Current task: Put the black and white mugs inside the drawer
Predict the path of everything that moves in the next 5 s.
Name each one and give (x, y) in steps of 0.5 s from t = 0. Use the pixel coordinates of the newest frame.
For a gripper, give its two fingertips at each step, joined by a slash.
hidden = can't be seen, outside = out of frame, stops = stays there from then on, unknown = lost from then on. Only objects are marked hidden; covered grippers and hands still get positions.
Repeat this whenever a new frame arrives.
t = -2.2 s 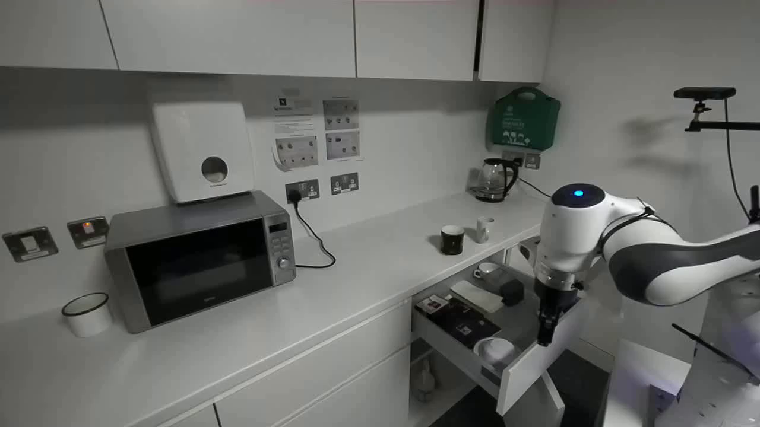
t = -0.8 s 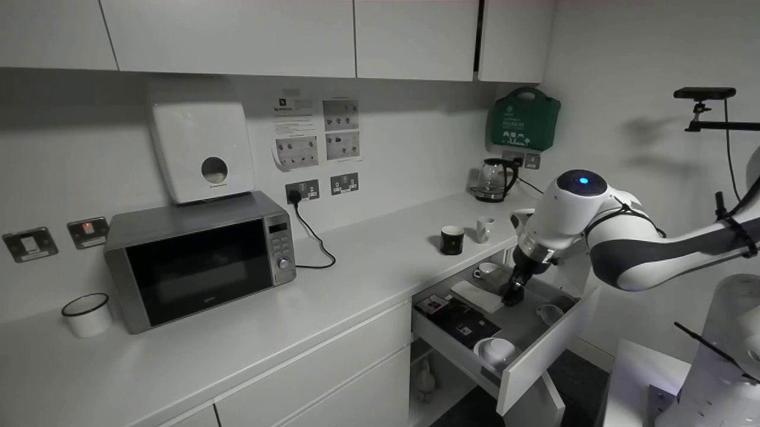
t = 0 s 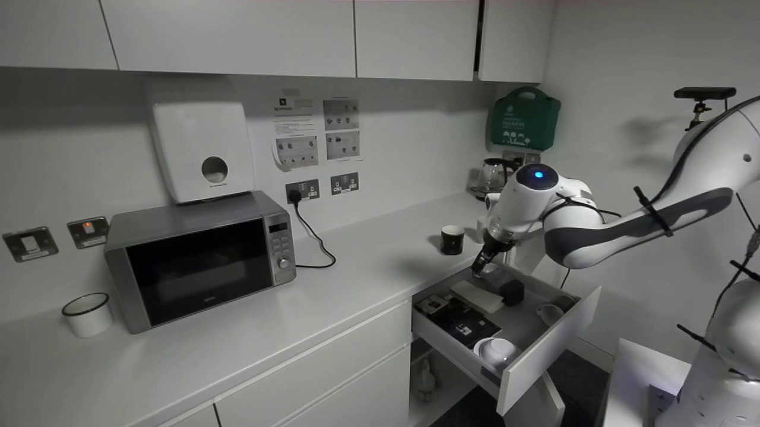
gripper: (490, 251)/(473, 271) (481, 244)/(459, 257) (473, 248)/(451, 259) (472, 248)/(449, 259) (467, 245)/(442, 253) (461, 238)/(437, 246) (456, 239)/(433, 246) (456, 236)/(434, 242) (455, 240)/(433, 244) (456, 237)/(434, 241) (460, 243)/(438, 246)

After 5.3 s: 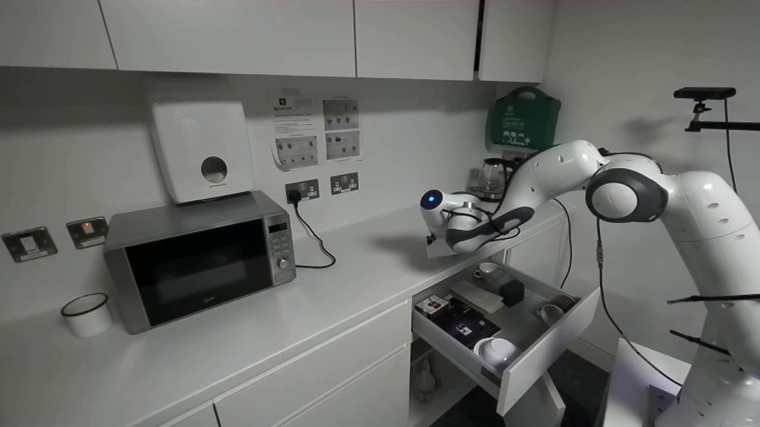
gripper: (459, 246)/(439, 249) (451, 250)/(444, 251) (450, 250)/(445, 251) (449, 251)/(444, 252) (461, 244)/(456, 245) (485, 249)/(480, 250) (490, 263)/(484, 264) (484, 275)/(478, 276) (480, 286)/(474, 288) (467, 295)/(461, 296) (464, 307)/(458, 309)

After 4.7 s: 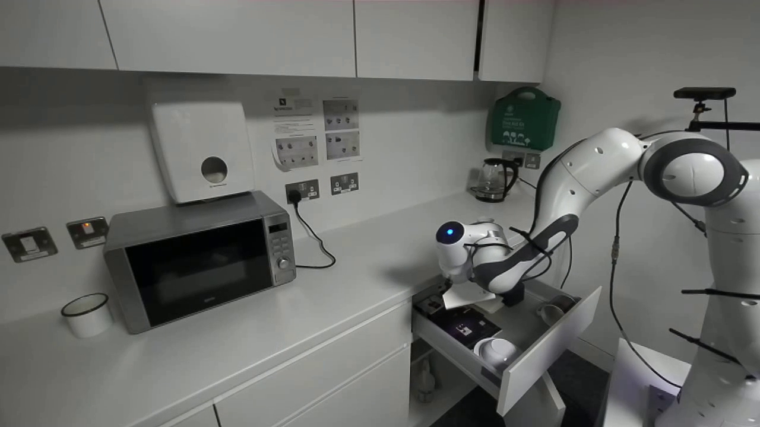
gripper: (464, 299)/(458, 300) (465, 310)/(459, 312) (464, 318)/(458, 320) (459, 316)/(453, 317) (458, 315)/(453, 316) (462, 316)/(456, 317) (457, 309)/(451, 310) (457, 311)/(451, 312) (456, 318)/(451, 319) stops

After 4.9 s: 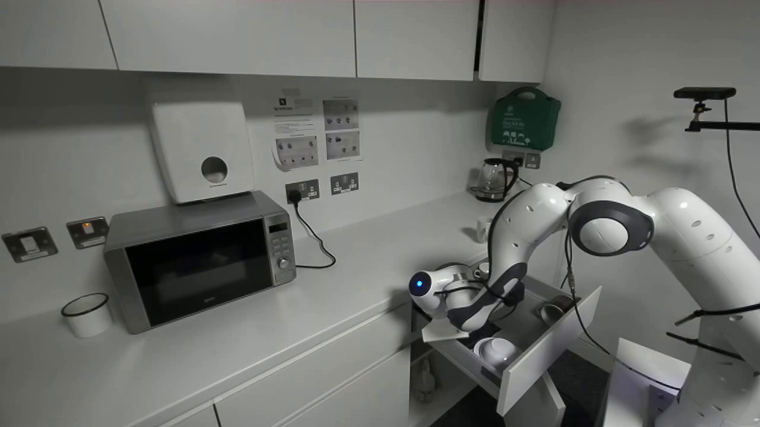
gripper: (454, 321)/(449, 322) (458, 319)/(444, 321) (465, 311)/(441, 314) (480, 292)/(454, 296) (487, 263)/(462, 271) (482, 246)/(460, 257) (490, 247)/(469, 258) (491, 250)/(469, 259) (491, 248)/(469, 256) (492, 245)/(470, 251) (498, 240)/(476, 246)

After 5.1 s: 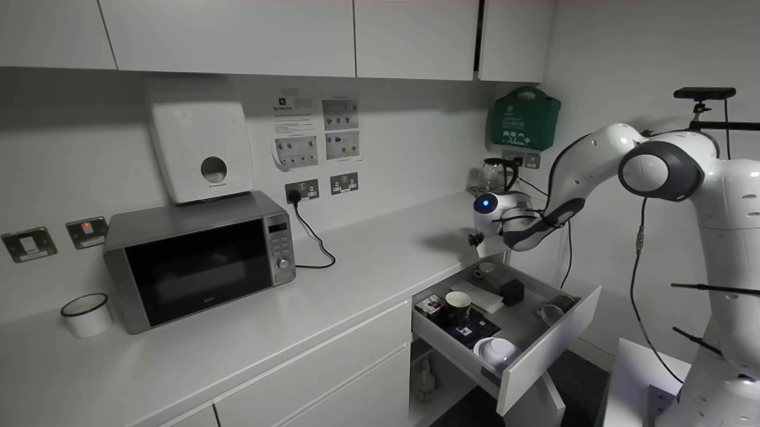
gripper: (499, 239)/(477, 245) (494, 238)/(472, 242) (492, 241)/(471, 246) (496, 238)/(474, 243) (493, 234)/(472, 239) (489, 237)/(475, 240) (483, 238)/(479, 239) (480, 238)/(475, 239) (477, 242)/(472, 242) (484, 250)/(479, 251) (494, 259)/(489, 260)

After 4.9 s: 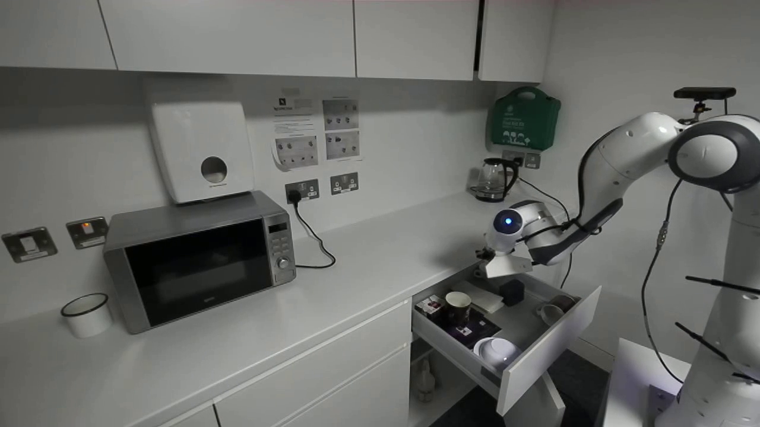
gripper: (492, 258)/(488, 259) (500, 269)/(495, 270) (502, 287)/(497, 287) (498, 297)/(493, 297) (495, 306)/(489, 306) (494, 308)/(488, 308) (491, 309)/(486, 308) (490, 316)/(485, 315) (489, 320)/(484, 320) stops

